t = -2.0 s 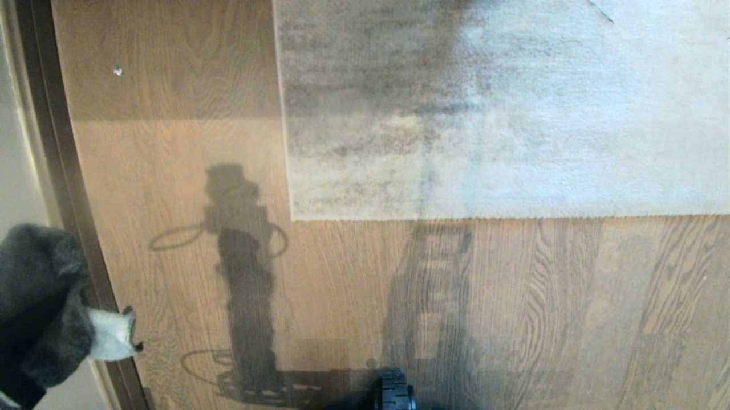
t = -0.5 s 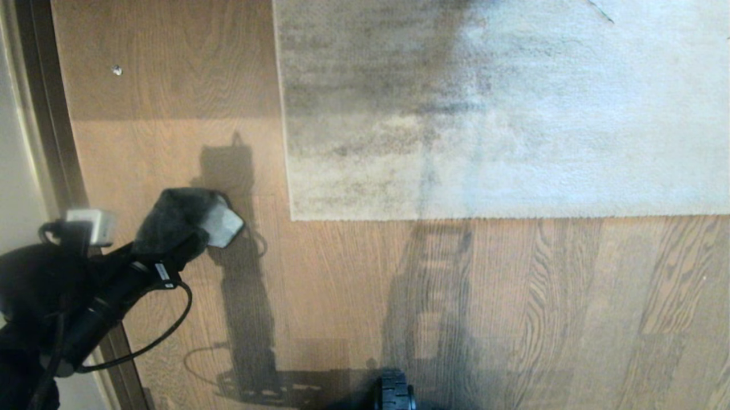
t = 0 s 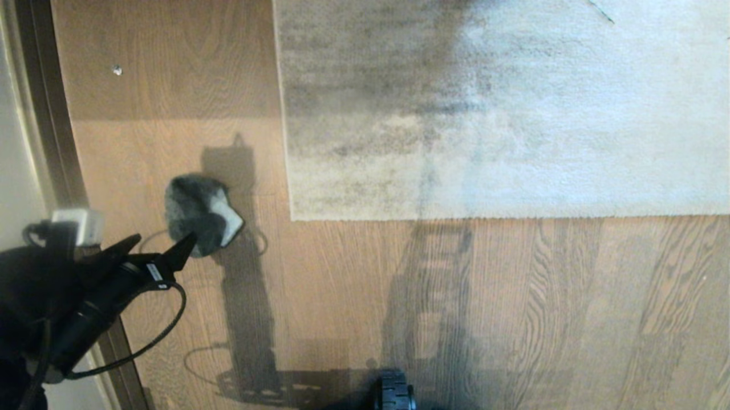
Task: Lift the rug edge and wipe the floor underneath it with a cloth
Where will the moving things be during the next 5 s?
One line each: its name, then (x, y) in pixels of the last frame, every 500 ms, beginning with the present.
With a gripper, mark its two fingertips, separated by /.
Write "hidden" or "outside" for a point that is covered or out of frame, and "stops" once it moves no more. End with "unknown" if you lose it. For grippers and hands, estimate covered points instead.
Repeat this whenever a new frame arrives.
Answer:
robot's left gripper: (146, 238)/(199, 234) (121, 248)/(181, 242) (96, 240)/(163, 235) (89, 257)/(159, 255) (79, 302)/(132, 301) (82, 343)/(84, 343) outside outside outside stops

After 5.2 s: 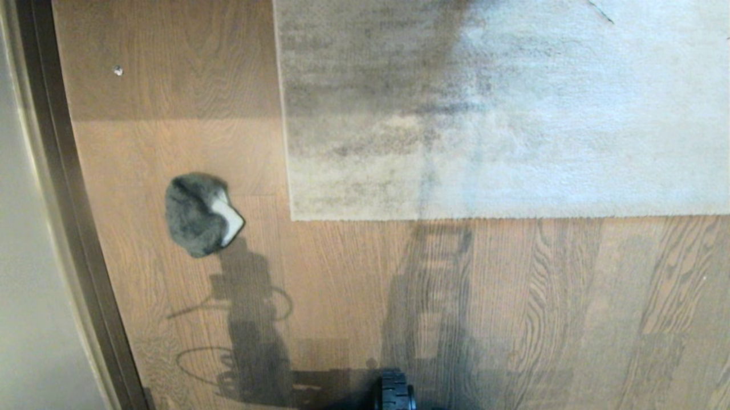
dark grey and white cloth: (202, 215) (202, 215) (202, 215) (202, 215) (204, 216) (212, 223) (225, 236) (237, 248) (246, 261) (254, 274) (259, 287)

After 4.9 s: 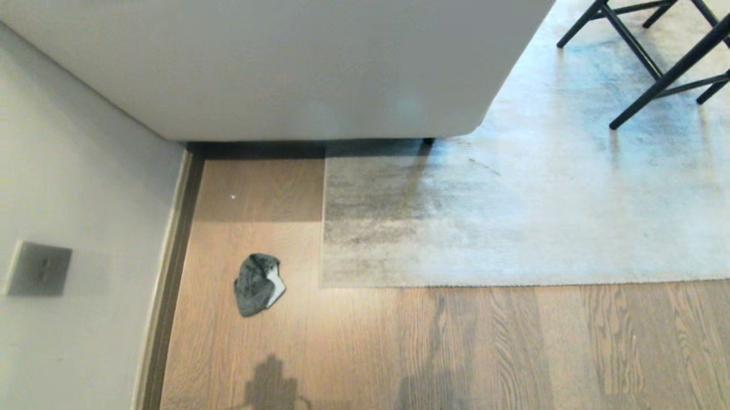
dark grey and white cloth: (258, 284) (262, 298) (266, 313) (268, 329) (271, 345) (272, 362) (273, 372) (273, 376) stops

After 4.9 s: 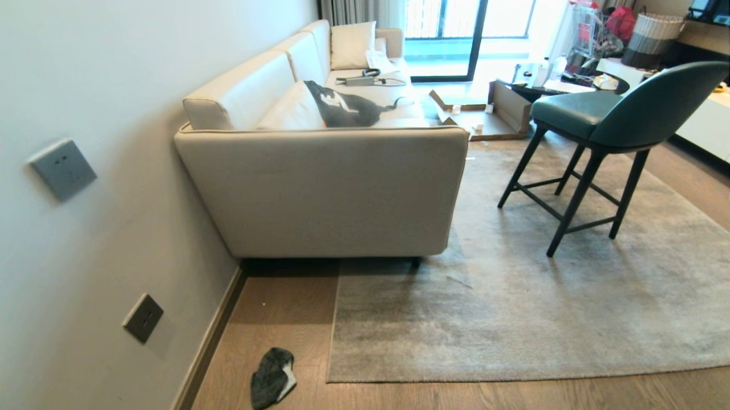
dark grey and white cloth: (273, 378) (273, 378) (273, 378) (277, 383) (282, 391) (286, 398) (290, 404) (292, 405) stops

